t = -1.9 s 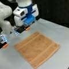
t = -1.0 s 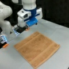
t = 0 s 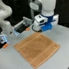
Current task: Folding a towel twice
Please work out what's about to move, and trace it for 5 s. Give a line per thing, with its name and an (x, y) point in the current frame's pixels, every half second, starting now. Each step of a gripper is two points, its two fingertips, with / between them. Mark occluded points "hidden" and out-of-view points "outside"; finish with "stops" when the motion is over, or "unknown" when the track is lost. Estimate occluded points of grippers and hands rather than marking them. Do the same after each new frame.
gripper: (41, 32)/(49, 29) (48, 36)/(57, 34) (52, 40)/(61, 39) (54, 42)/(63, 42) (55, 43)/(64, 44) (56, 44)/(65, 45) (55, 44)/(63, 45) (53, 44)/(62, 45) (54, 45)/(62, 45) (55, 46)/(63, 45) (55, 46)/(63, 45)

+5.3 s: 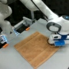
brown towel: (37, 49) (37, 49) (36, 49) (36, 49) (35, 48) (34, 48) (32, 47) (32, 46) (31, 45) (31, 44) (31, 43)
gripper: (56, 46)/(62, 46) (59, 46)/(59, 46) (58, 44)/(59, 44) (56, 43)/(57, 43) (50, 39)/(51, 39) (46, 37)/(46, 37) (42, 36)/(42, 36) (38, 33)/(39, 34) (39, 33)/(39, 33) (39, 32)/(39, 32) (36, 29)/(37, 29)

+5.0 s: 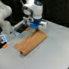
gripper: (36, 29)/(37, 29) (34, 28)/(34, 28) (35, 28)/(35, 29) (36, 29)/(36, 30) (35, 30)/(36, 30) (34, 29)/(35, 29) (32, 29)/(37, 30) (29, 26)/(36, 27) (29, 27)/(36, 27) (34, 31)/(42, 32) (40, 29)/(48, 30)

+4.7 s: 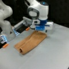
gripper: (38, 31)/(45, 32) (39, 29)/(47, 30) (40, 31)/(48, 31) (42, 32)/(49, 32) (42, 34)/(50, 34) (42, 35)/(49, 35) (41, 36)/(48, 36) (41, 36)/(48, 36) (42, 36)/(47, 36) (44, 36)/(45, 36) (44, 35)/(44, 35)

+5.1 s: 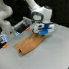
brown towel: (30, 43) (29, 44) (28, 45) (27, 46) (26, 47) (25, 48) (25, 48) (24, 48) (23, 49) stops
gripper: (43, 35)/(44, 35) (40, 35)/(40, 35) (37, 35)/(37, 35) (34, 35)/(34, 34) (30, 36)/(30, 36) (27, 40)/(27, 39) (23, 41)/(24, 41) (20, 44)/(20, 44) (18, 47)/(19, 47) (19, 49)/(19, 49) (20, 51)/(20, 50)

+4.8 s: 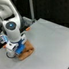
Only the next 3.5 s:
brown towel: (23, 49) (23, 49) (24, 49) (24, 48) stops
gripper: (19, 50)/(20, 50) (20, 51)/(20, 51) (19, 53)/(21, 50) (17, 55)/(23, 48) (14, 52)/(20, 46) (11, 46)/(17, 39) (14, 42)/(20, 35) (19, 37)/(25, 31)

